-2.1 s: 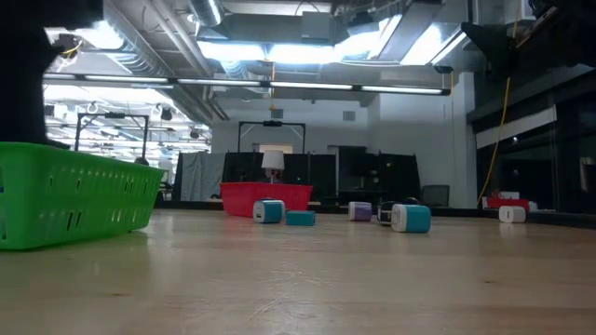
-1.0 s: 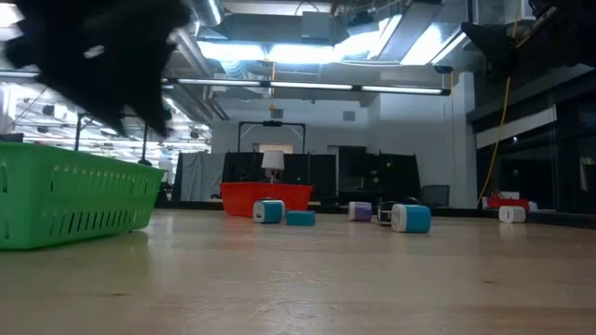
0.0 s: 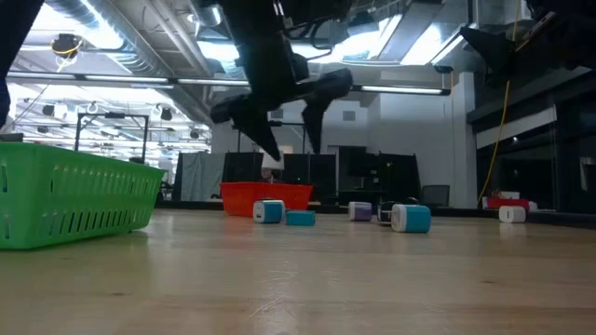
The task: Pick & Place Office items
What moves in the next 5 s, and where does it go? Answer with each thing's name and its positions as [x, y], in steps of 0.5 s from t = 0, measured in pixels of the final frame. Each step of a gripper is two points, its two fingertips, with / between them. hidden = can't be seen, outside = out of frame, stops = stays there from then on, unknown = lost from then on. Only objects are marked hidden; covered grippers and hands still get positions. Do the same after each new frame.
teal power bank: [300, 218] [300, 218] [306, 217] [302, 216] [309, 209] [326, 191] [342, 173] [357, 61] [246, 28] [63, 65] [45, 82]
teal and white charger: [269, 211] [268, 211] [254, 211] [234, 210] stops
robot's left gripper: [281, 159]/[317, 154] [293, 210]/[330, 207] [288, 223]/[325, 222] [279, 217]/[314, 218] [287, 214]/[320, 214] [286, 223]/[318, 226] [328, 207]/[347, 206] [370, 70]/[389, 50] [260, 53]/[279, 17] [60, 99]/[67, 83] [65, 112]/[81, 110]

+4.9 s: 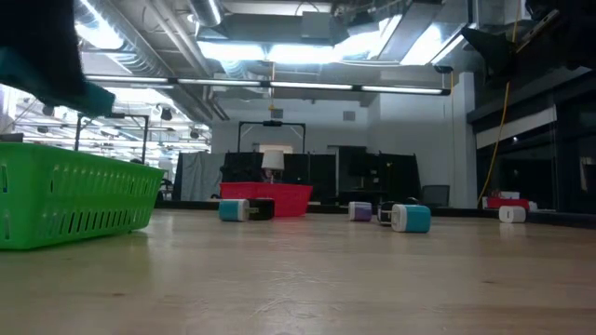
robot's left gripper: [59, 104]/[75, 100] [54, 149]/[85, 156] [145, 109]/[185, 96] [214, 84]/[248, 77] [224, 98]/[253, 107] [306, 115]/[326, 124] [348, 131]/[365, 130] [307, 135]/[331, 139] [290, 136]/[313, 141] [263, 172]/[286, 176] [264, 174]/[286, 177]
robot's right gripper: outside/[463, 29] outside/[464, 29] outside/[457, 41] [446, 43]/[441, 77] [425, 86]/[432, 106] [369, 119]/[380, 128] [378, 153]/[379, 157] [424, 184]/[408, 183] [412, 211]/[396, 210] [414, 218]/[399, 216] [417, 235]/[406, 231]

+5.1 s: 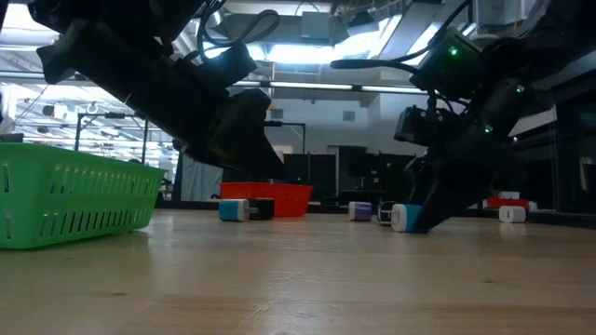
teal and white charger: [411, 219] [409, 218] [391, 204] [314, 107] [303, 128] [270, 150] [257, 169] hidden hidden hidden hidden
robot's left gripper: [264, 174]/[286, 177] [264, 174]/[286, 178] [264, 173]/[286, 177] [280, 148]/[301, 150] [228, 70]/[246, 63] [215, 85]/[232, 78] [217, 86]/[232, 78] [218, 88]/[233, 79] [218, 91]/[232, 82] stops
robot's right gripper: [414, 237]/[403, 232] [406, 232]/[398, 228] [384, 214]/[382, 215] [300, 109]/[303, 115] [292, 108]/[297, 114] [260, 154]/[268, 157] [248, 154]/[265, 161] [281, 175]/[294, 177] [352, 201]/[363, 191] [354, 175]/[368, 168] [390, 173]/[403, 169]

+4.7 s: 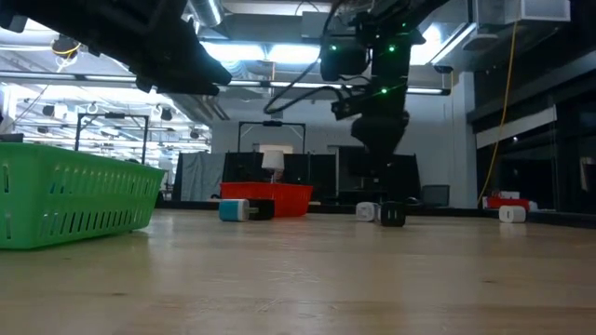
robot's left gripper: [220, 92]/[233, 82] [221, 94]/[233, 81] [231, 77]/[241, 65] [194, 28]/outside [85, 11]/outside outside outside outside outside outside [141, 18]/[109, 1]
robot's right gripper: [374, 176]/[382, 167] [388, 169]/[403, 168] [353, 157]/[383, 159] [349, 149]/[385, 155] [346, 144]/[384, 153] [342, 141]/[379, 150] [332, 137]/[369, 148] [326, 131]/[363, 144] [326, 130]/[362, 142] [324, 125]/[362, 139] [320, 119]/[357, 134]

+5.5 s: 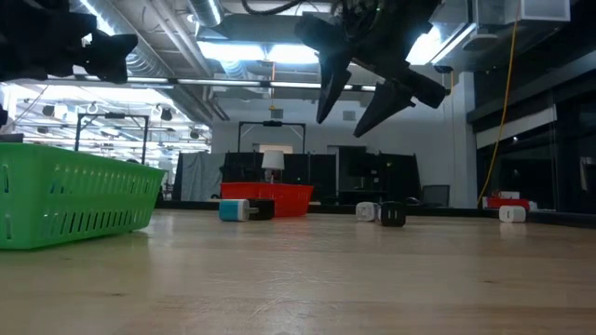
black charger: [391, 214] [390, 214] [390, 214] [366, 194] [307, 145] [280, 154] hidden hidden hidden hidden hidden
robot's right gripper: [318, 119]/[355, 133] [363, 166]/[400, 168] [371, 224]/[409, 225] [361, 216]/[381, 218] [274, 117]/[289, 124] [267, 153]/[281, 159] [254, 147]/[284, 164] [260, 142]/[290, 154] [345, 163]/[379, 157] [412, 141]/[444, 128] [561, 158]/[594, 151]

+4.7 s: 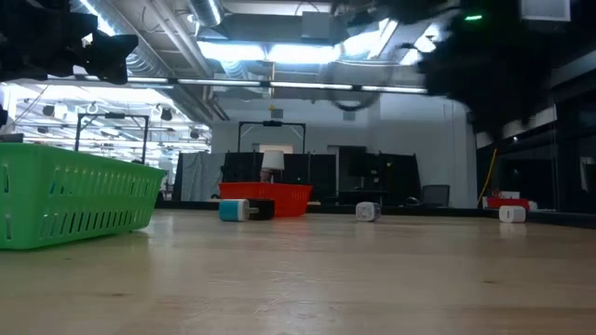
pink charger: hidden hidden hidden hidden [410, 77] [352, 109] [293, 140] hidden hidden hidden hidden
robot's right gripper: [493, 144]/[523, 127] outside outside outside [397, 77]/[405, 90] [292, 78]/[302, 86] [260, 135]/[270, 139] [257, 156]/[277, 163] [285, 144]/[309, 146] [376, 133]/[397, 124] [424, 153]/[449, 143]

